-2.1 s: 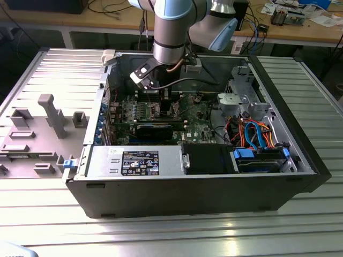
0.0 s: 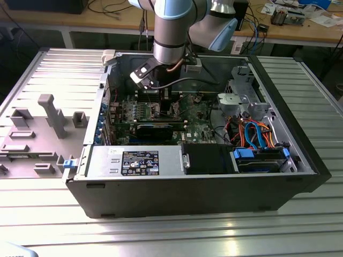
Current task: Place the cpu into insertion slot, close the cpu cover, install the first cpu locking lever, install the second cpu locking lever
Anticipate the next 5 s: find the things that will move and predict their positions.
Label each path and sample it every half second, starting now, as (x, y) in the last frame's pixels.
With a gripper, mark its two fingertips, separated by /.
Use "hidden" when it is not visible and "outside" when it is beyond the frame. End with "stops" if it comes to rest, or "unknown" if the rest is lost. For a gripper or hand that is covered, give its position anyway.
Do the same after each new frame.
gripper: (163, 116)/(163, 106) (163, 116)/(163, 107) (163, 116)/(163, 107) (163, 116)/(163, 107) (163, 117)/(163, 106) (163, 117)/(163, 106) (163, 115)/(163, 104) (164, 113)/(163, 102) (163, 111)/(163, 105) stops

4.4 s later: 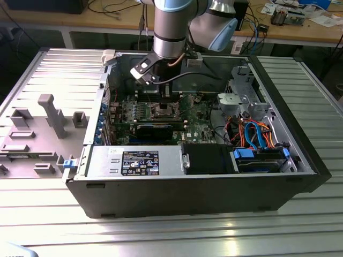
gripper: (163, 109)/(163, 108) (163, 109)/(163, 109) (163, 111)/(163, 111) (164, 111)/(164, 111) (164, 111)/(164, 111) (164, 109)/(164, 109) (165, 108)/(165, 108) (166, 105)/(166, 105) (166, 99)/(166, 99) stops

